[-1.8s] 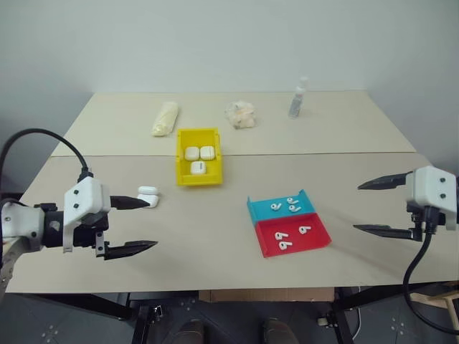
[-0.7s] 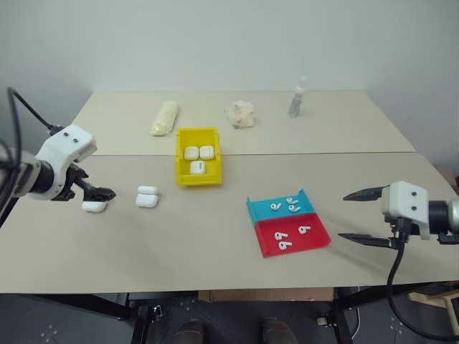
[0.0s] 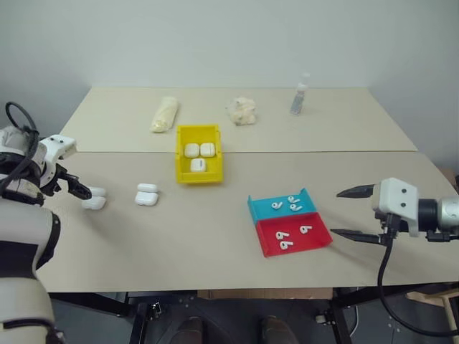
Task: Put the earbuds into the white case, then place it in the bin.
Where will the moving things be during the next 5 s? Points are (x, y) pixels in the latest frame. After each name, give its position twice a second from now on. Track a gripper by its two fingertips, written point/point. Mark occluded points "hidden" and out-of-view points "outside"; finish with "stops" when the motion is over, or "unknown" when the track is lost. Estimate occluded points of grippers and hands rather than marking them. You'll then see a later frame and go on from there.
white earbud charging case: (94, 199) (94, 199) (94, 199) (96, 199) (88, 181) (124, 156) (189, 171) (213, 194) (216, 195) stops
left gripper: (77, 188)/(91, 197) (82, 195)/(103, 203) (84, 200)/(111, 205) (86, 201)/(112, 206) (78, 186)/(102, 189) (117, 157)/(138, 169) (184, 165)/(202, 186) (207, 187)/(226, 208) stops
right gripper: (336, 196)/(329, 230) (334, 201)/(328, 235) (334, 202)/(328, 237) (335, 201)/(329, 236) (339, 199)/(331, 233) (336, 194)/(334, 230) (320, 204)/(327, 235) (305, 218)/(316, 240) (301, 221)/(311, 238) (301, 222)/(309, 236) (301, 223)/(308, 235)

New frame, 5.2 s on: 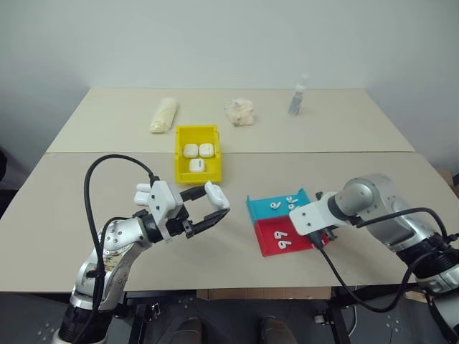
white earbud charging case: (217, 196) (216, 195) (220, 194) (235, 189) (248, 188) (252, 190) (251, 190) (249, 191) (223, 214) stops
white earbud: hidden hidden hidden (287, 172) (286, 138) (259, 163) (254, 174) (252, 182) (224, 206) stops
left gripper: (211, 188)/(230, 209) (210, 188)/(229, 209) (214, 187)/(233, 208) (228, 182)/(250, 207) (242, 178)/(264, 210) (247, 179)/(268, 212) (245, 179)/(266, 212) (244, 181)/(264, 211) (219, 204)/(234, 230) stops
right gripper: (301, 223)/(308, 235) (301, 225)/(306, 233) (298, 216)/(301, 223) (285, 166)/(282, 178) (281, 131)/(278, 145) (255, 156)/(252, 170) (250, 167)/(248, 181) (253, 172)/(252, 197) (273, 178)/(276, 194) (268, 199)/(279, 209) (267, 201)/(278, 210)

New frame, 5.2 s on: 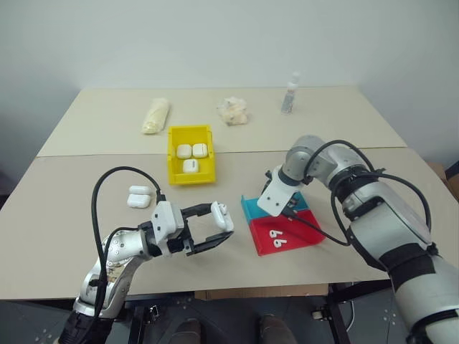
white earbud charging case: (222, 216) (222, 218) (222, 219) (222, 219) (227, 209) (239, 186) (256, 183) (259, 184) (257, 184) (261, 185) (268, 185)
white earbud: (223, 209) (223, 210) (223, 211) (223, 211) (228, 202) (240, 177) (259, 174) (261, 175) (260, 175) hidden hidden
white earbud: hidden hidden hidden hidden hidden (292, 134) (280, 160) (268, 179) (265, 188) (268, 192) (272, 193)
left gripper: (217, 207)/(234, 231) (218, 208)/(234, 232) (217, 209)/(234, 233) (217, 209)/(234, 233) (222, 200)/(239, 225) (232, 176)/(253, 204) (250, 173)/(271, 204) (253, 174)/(274, 204) (252, 174)/(272, 204) (256, 175)/(274, 204) (264, 175)/(279, 202)
right gripper: (267, 201)/(278, 211) (267, 202)/(277, 211) (267, 202)/(276, 210) (269, 203)/(274, 209) (275, 182)/(278, 189) (290, 128)/(287, 141) (279, 152)/(275, 166) (267, 171)/(262, 184) (262, 179)/(256, 198) (263, 177)/(258, 191) (259, 179)/(257, 184)

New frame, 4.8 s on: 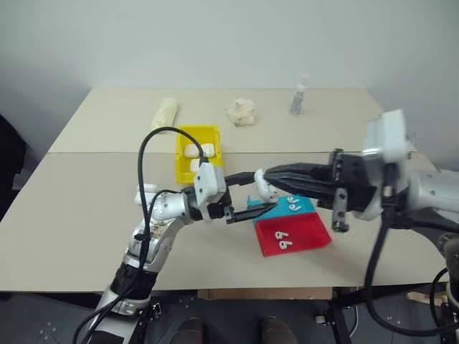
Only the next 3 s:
white earbud charging case: (266, 186) (272, 182) (268, 181) (217, 133) (193, 128) (194, 142) (195, 156)
left gripper: (261, 176)/(278, 204) (268, 173)/(282, 199) (263, 169)/(278, 196) (206, 128)/(230, 142) (183, 125)/(208, 135) (191, 136)/(213, 154) (200, 148)/(218, 173)
right gripper: (265, 171)/(263, 177) (250, 191)/(248, 194) (263, 181)/(261, 184) (276, 174)/(274, 177) (290, 178)/(289, 181) (307, 188)/(305, 190) (324, 197)/(322, 200)

